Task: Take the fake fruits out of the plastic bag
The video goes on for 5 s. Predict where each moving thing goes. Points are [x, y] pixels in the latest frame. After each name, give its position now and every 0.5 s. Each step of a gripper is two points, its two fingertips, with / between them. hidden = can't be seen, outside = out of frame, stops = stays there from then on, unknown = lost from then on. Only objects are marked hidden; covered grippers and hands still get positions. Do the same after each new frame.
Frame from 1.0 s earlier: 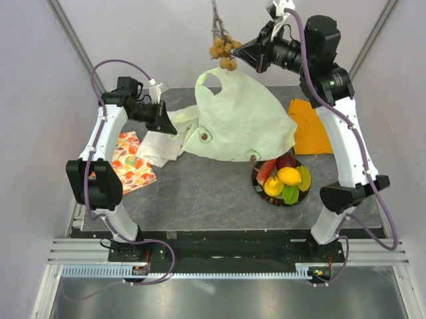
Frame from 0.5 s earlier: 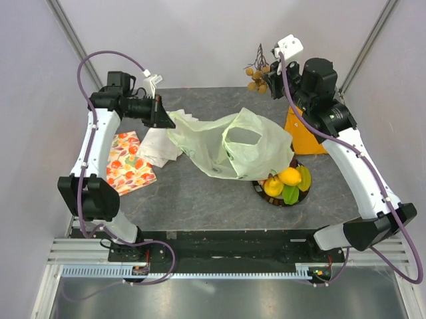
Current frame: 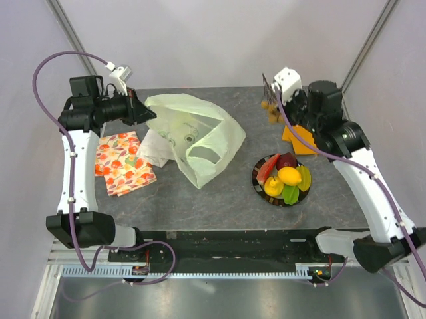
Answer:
brown longan bunch: [272, 107] [277, 152] [278, 167] [280, 170] [273, 175] [263, 176] [263, 174] [263, 174] [263, 174] [263, 172] [267, 159]
robot's left gripper: [155, 114]/[156, 114] [152, 118]/[160, 119] [152, 120]/[160, 121] [153, 121]/[161, 121] [153, 121]/[161, 122] [153, 121]/[161, 122] [149, 121]/[164, 122] [147, 119]/[163, 120] stops
robot's right gripper: [280, 105]/[280, 105] [282, 155]/[282, 155] [283, 162]/[283, 162] [286, 163]/[286, 163] [280, 172]/[280, 169] [278, 175]/[280, 166] [275, 173]/[278, 159] [266, 172]/[273, 154] [264, 170]/[271, 154] [269, 168]/[271, 164] [271, 149]/[273, 145]

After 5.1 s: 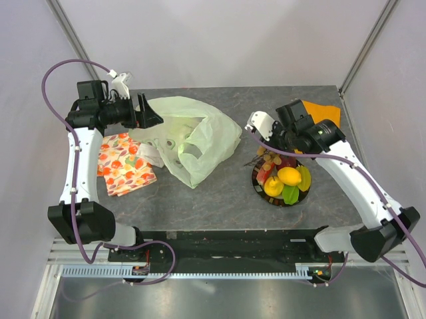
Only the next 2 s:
brown longan bunch: [268, 158] [279, 168] [277, 165] stops
robot's left gripper: [147, 118]/[162, 119] [148, 117]/[163, 118] [148, 117]/[163, 118] [148, 117]/[163, 118] [137, 97]/[155, 100]
robot's right gripper: [274, 150]/[276, 146] [289, 167]/[290, 164] [289, 173]/[296, 159] [293, 170]/[301, 151] [275, 108]/[298, 94]

